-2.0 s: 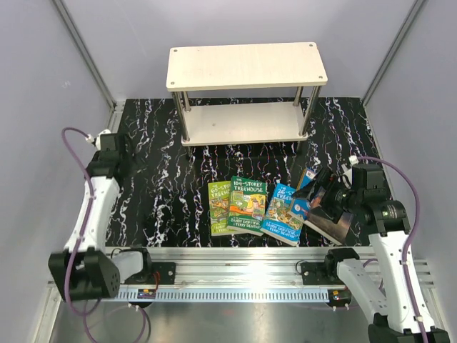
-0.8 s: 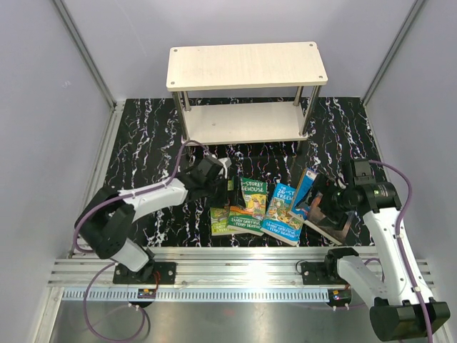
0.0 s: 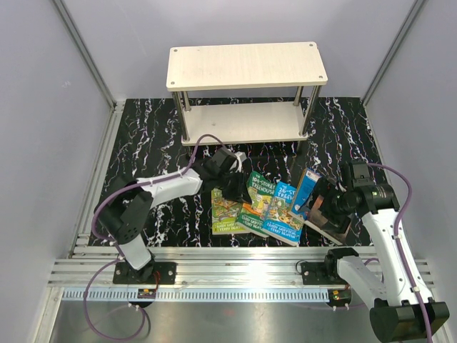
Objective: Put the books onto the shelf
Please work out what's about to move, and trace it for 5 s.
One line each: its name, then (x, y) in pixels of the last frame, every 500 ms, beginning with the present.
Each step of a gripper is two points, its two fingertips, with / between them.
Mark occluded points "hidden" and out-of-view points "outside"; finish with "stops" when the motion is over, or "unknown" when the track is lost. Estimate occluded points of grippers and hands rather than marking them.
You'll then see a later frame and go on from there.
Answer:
dark green 104-Storey Treehouse book: (256, 204) (251, 154) (267, 126) (279, 113) (278, 112) (284, 113) stops
blue 26-Storey Treehouse book: (285, 214) (282, 214) (282, 214) (282, 214) (282, 214) (282, 214) (282, 214) (281, 214) (277, 213) (270, 212) (274, 214)
robot's left gripper: (247, 202)/(250, 202) (241, 156)/(244, 155) (257, 132)/(260, 130) (269, 113)/(271, 110) (261, 115)/(271, 105) (265, 123)/(280, 115) (226, 140)/(248, 133) (199, 183)/(223, 179) (196, 214)/(218, 209) (218, 205)/(236, 198) (221, 206)/(237, 199)
robot's right gripper: (300, 211)/(321, 227) (299, 209)/(321, 225) (300, 193)/(321, 208) (297, 187)/(320, 202) (294, 185)/(316, 199) (295, 186)/(317, 199) (295, 186)/(316, 200) (274, 194)/(290, 211) (248, 191)/(263, 207) (233, 193)/(248, 207) (238, 204)/(243, 209)

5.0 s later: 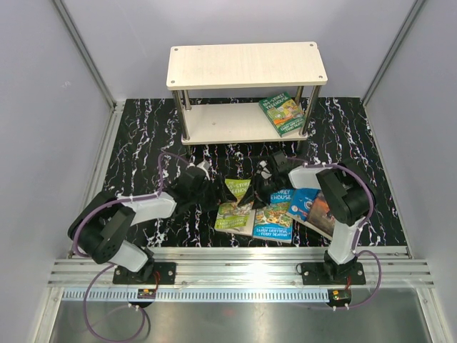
lime green 65-Storey Treehouse book: (237, 207) (239, 214) (242, 216) (244, 210) (246, 204) (262, 174) (276, 142) (281, 118) (276, 106) (278, 107) (282, 111)
robot's left gripper: (222, 206)/(237, 199) (222, 211)/(238, 203) (222, 218)/(235, 208) (235, 216)/(237, 212) (244, 196)/(246, 194) (255, 166)/(258, 165) (268, 137)/(271, 134) (270, 114)/(272, 111) (265, 103)/(267, 100) (269, 105)/(271, 102) (269, 114)/(278, 99)
robot's right gripper: (239, 206)/(243, 210) (242, 216)/(242, 216) (239, 215)/(239, 215) (242, 216)/(242, 216) (241, 193)/(254, 203) (281, 196)/(305, 202) (296, 191)/(322, 198) (301, 188)/(327, 195) stops

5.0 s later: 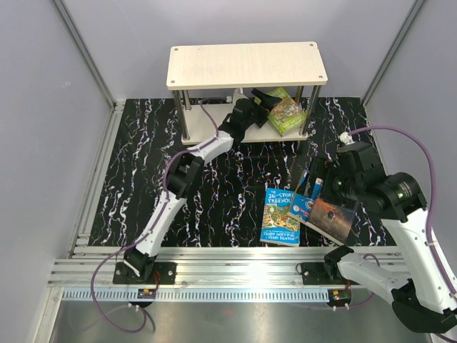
robot's left gripper: (269, 114)/(278, 99) (257, 117)/(273, 104) (253, 122)/(261, 116) (255, 117)/(260, 113) (257, 123)/(261, 120) (264, 126)/(278, 115) (243, 130)/(259, 117) (238, 176)/(259, 171) (258, 219)/(278, 218) (262, 223)/(282, 221) (259, 224)/(279, 220)
robot's right gripper: (299, 190)/(326, 197) (300, 192)/(326, 199) (302, 196)/(319, 200) (305, 197)/(316, 200) (304, 198)/(314, 201) (304, 199)/(315, 201) (305, 202)/(316, 204) (281, 218)/(303, 225) (280, 236)/(300, 246) (282, 230)/(302, 240) (281, 231)/(283, 232)

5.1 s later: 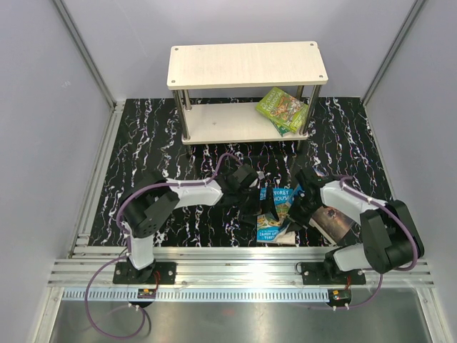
blue 26-Storey Treehouse book: (276, 216) (269, 203) (263, 199) (264, 189) (273, 167) (274, 136) (278, 118) (281, 99) (282, 102) (281, 109) (281, 111)
robot's left gripper: (259, 224)/(279, 221) (248, 219)/(262, 208) (255, 206)/(262, 194) (260, 199)/(262, 196) (267, 180)/(270, 178) (263, 138)/(266, 136) (265, 120)/(266, 117) (271, 93)/(272, 90) (279, 111)/(286, 97) (271, 119)/(285, 106) (260, 125)/(278, 115)
robot's right gripper: (281, 230)/(283, 231) (267, 203)/(268, 205) (258, 202)/(259, 204) (256, 183)/(268, 200) (265, 175)/(280, 188) (277, 179)/(297, 190) (282, 185)/(305, 195) (288, 190)/(312, 199) (287, 190)/(312, 197) stops

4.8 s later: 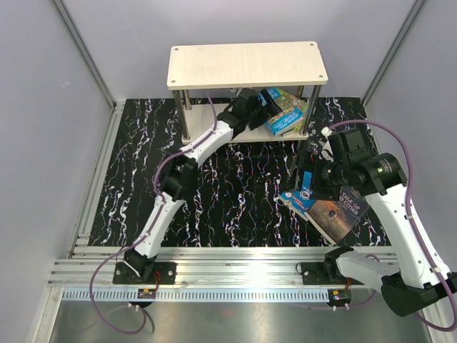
dark A Tale of Two Cities book: (337, 212) (337, 212) (337, 212) (337, 212) (337, 212) (337, 212) (337, 212) (334, 217) (327, 218) (304, 207) (295, 209)
blue book with round emblem: (308, 193) (308, 193) (308, 193) (308, 193) (308, 193) (308, 193) (308, 193) (306, 191) (305, 190) (299, 184) (300, 185)
robot's left gripper: (264, 122)/(281, 111) (258, 126)/(275, 116) (265, 121)/(273, 117) (272, 118)/(288, 106) (250, 123)/(267, 112) (247, 168)/(268, 163) (268, 194)/(290, 193) (223, 220)/(244, 216) (208, 221)/(228, 213) (257, 199)/(278, 195) (277, 192)/(299, 195)
robot's right gripper: (286, 189)/(310, 196) (285, 189)/(309, 195) (285, 189)/(309, 196) (285, 188)/(309, 195) (283, 188)/(306, 196) (290, 191)/(312, 205) (316, 194)/(331, 215) (312, 208)/(320, 217) (311, 212)/(311, 213) (297, 197)/(297, 197) (295, 203)/(295, 203)

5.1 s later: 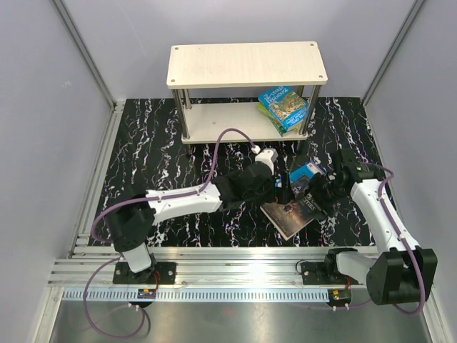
dark A Tale of Two Cities book: (293, 209) (293, 208) (293, 208) (293, 207) (291, 199) (275, 178) (240, 142) (233, 121) (227, 124) stops
robot's left gripper: (271, 193)/(294, 197) (261, 190)/(279, 194) (272, 197)/(285, 198) (276, 205)/(280, 205) (277, 207)/(279, 207) (251, 166)/(253, 165) (219, 145)/(221, 143) (223, 130)/(225, 127) (204, 140)/(219, 126) (206, 153)/(220, 144) (259, 157)/(259, 157)
robot's right gripper: (292, 202)/(303, 215) (289, 209)/(307, 228) (299, 219)/(300, 220) (298, 220)/(298, 220) (300, 194)/(301, 195) (282, 161)/(294, 181) (279, 171)/(289, 191) (279, 180)/(292, 199) (278, 181)/(291, 199) (279, 184)/(291, 202) (280, 188)/(293, 206)

